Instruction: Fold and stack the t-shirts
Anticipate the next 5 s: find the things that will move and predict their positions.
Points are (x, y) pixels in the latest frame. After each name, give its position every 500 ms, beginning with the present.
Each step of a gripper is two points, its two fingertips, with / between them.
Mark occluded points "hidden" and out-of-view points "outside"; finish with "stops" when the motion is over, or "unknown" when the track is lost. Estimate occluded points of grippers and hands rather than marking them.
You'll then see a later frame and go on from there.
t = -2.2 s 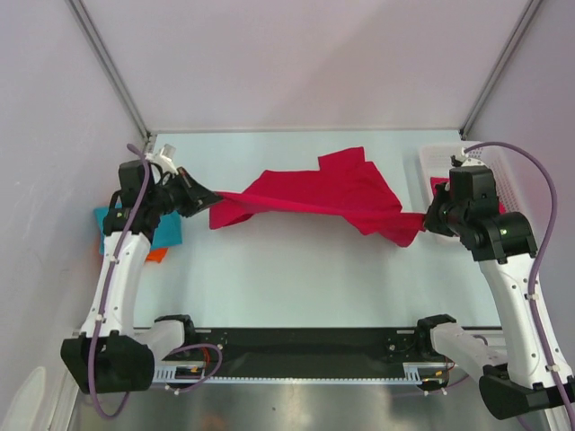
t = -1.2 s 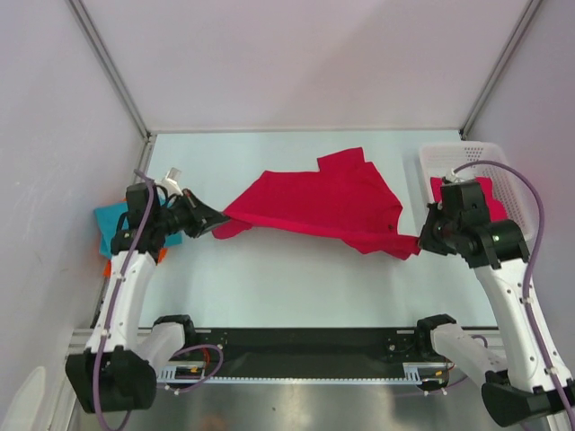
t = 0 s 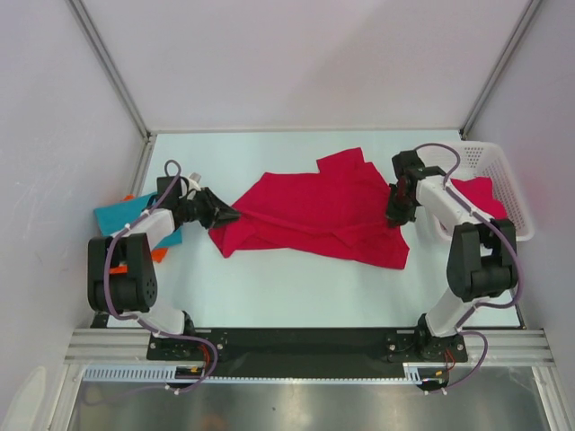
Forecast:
robot's left gripper: (238, 218)/(240, 214) (232, 228)/(244, 211) (212, 239)/(237, 227) (223, 240)/(251, 238) (225, 238)/(228, 238) (224, 230)/(225, 230) (219, 217)/(220, 217) (228, 217)/(230, 217) (228, 218)/(232, 217) (232, 216)/(240, 216) (238, 222)/(246, 222)
robot's right gripper: (391, 225)/(391, 225) (380, 210)/(386, 211) (375, 216)/(381, 217) (375, 222)/(378, 223) (376, 225)/(379, 225) (379, 228)/(382, 228) (381, 228)/(385, 229) (378, 227)/(387, 228) (375, 231)/(383, 232) (375, 231)/(378, 231) (375, 230)/(375, 230)

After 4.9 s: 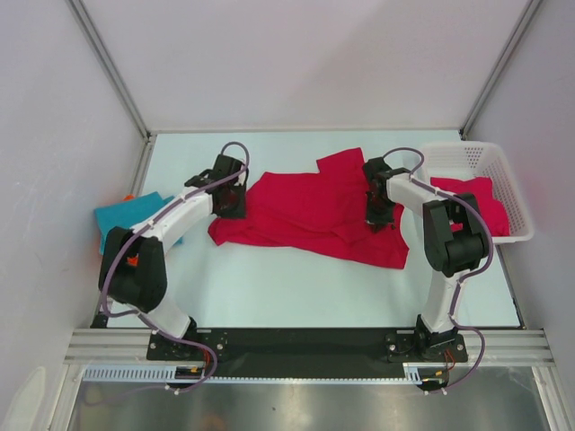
red t-shirt: (322, 212) (322, 212) (322, 212) (322, 212) (322, 212) (317, 194) (311, 171) (307, 177) (324, 149) (308, 126) (301, 174)
robot's left gripper: (235, 217)/(243, 217) (242, 230)/(250, 230) (241, 226)/(249, 227) (240, 221)/(248, 222) (248, 224)/(248, 224) (246, 173)/(246, 173) (201, 141)/(201, 141) (168, 78)/(168, 78) (207, 108)/(207, 108) (158, 60)/(158, 60) (205, 181)/(205, 181)
robot's right gripper: (375, 231)/(375, 231) (375, 230)/(375, 230) (375, 229)/(380, 229) (377, 227)/(381, 227) (377, 226)/(377, 226) (395, 174)/(395, 174) (437, 126)/(437, 126) (445, 80)/(445, 80) (438, 93)/(438, 93) (498, 54)/(498, 54) (402, 184)/(402, 184)

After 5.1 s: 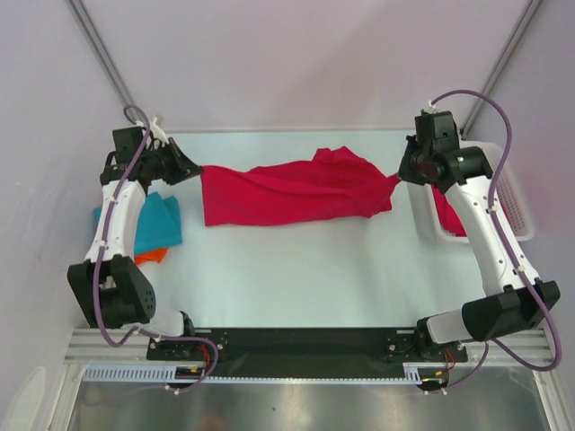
red t-shirt: (301, 190) (305, 194) (314, 205) (317, 212) (317, 217) (317, 221) (317, 228) (317, 230) (317, 227) stops
robot's left gripper: (202, 171)/(202, 171) (206, 185)/(206, 185) (209, 202)/(209, 202) (213, 223)/(213, 223) (213, 237)/(213, 237) (213, 248)/(213, 248) (217, 269)/(217, 269) (218, 284)/(218, 284) (215, 253)/(215, 253) (217, 243)/(217, 243) (211, 240)/(211, 240)
robot's right gripper: (402, 175)/(402, 175) (398, 199)/(398, 199) (414, 233)/(414, 233) (412, 238)/(412, 238) (408, 245)/(408, 245) (407, 254)/(407, 254) (400, 284)/(400, 284) (399, 291)/(399, 291) (406, 255)/(406, 255) (403, 237)/(403, 237) (407, 227)/(407, 227)

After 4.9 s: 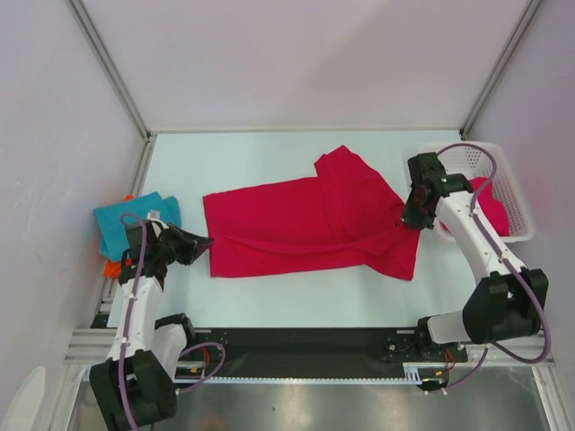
robot's right gripper: (409, 227)/(409, 227) (400, 224)/(400, 224) (395, 219)/(395, 219) (390, 216)/(391, 216) (372, 201)/(378, 203) (356, 227)/(362, 227) (361, 235)/(367, 235) (359, 239)/(365, 240) (360, 239)/(366, 240) (363, 234)/(363, 234) (353, 217)/(359, 217)

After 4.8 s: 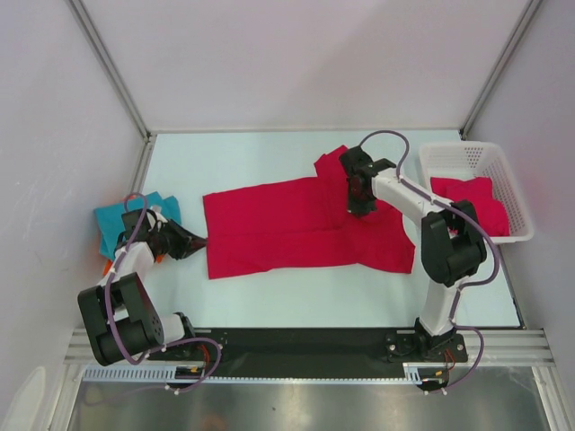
robot's left gripper: (204, 243)/(206, 241) (196, 222)/(197, 220) (183, 198)/(197, 177) (189, 190)/(204, 172) (191, 189)/(209, 173) (194, 193)/(213, 177) (194, 195)/(213, 178) (195, 195)/(214, 179) (200, 196)/(218, 180) (198, 198)/(218, 182) (198, 204)/(217, 187)
robot's right gripper: (358, 216)/(358, 216) (347, 197)/(356, 198) (334, 170)/(343, 172) (368, 150)/(375, 153) (357, 150)/(362, 153) (350, 149)/(354, 153) (348, 153)/(348, 153) (352, 153)/(352, 153) (357, 131)/(357, 131) (361, 163)/(361, 163) (364, 167)/(364, 167)

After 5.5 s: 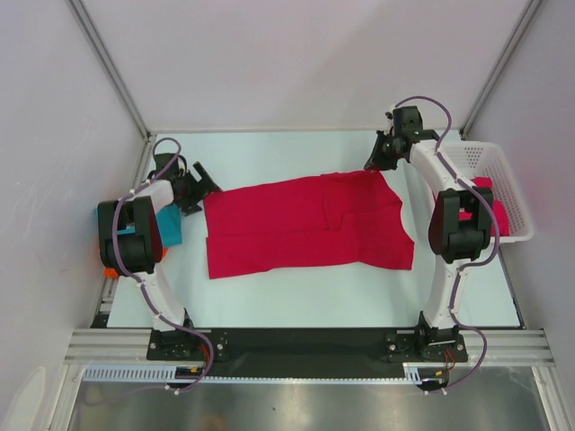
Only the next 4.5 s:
red t-shirt: (310, 224) (310, 224) (310, 225) (310, 225) (309, 226) (308, 227) (310, 233) (310, 234) (311, 237) (312, 238)
robot's left gripper: (202, 208)/(221, 191) (199, 201)/(217, 184) (212, 194)/(213, 193) (211, 192)/(211, 192) (206, 185)/(206, 185) (196, 187)/(196, 187) (201, 203)/(201, 203) (200, 205)/(200, 205) (201, 214)/(201, 214) (202, 221)/(202, 221)
robot's right gripper: (366, 168)/(366, 168) (368, 170)/(368, 170) (370, 172)/(370, 172) (371, 174)/(371, 174) (375, 178)/(375, 178) (396, 188)/(396, 188) (398, 193)/(398, 193) (401, 207)/(401, 207) (404, 213)/(404, 213) (406, 219)/(406, 219)

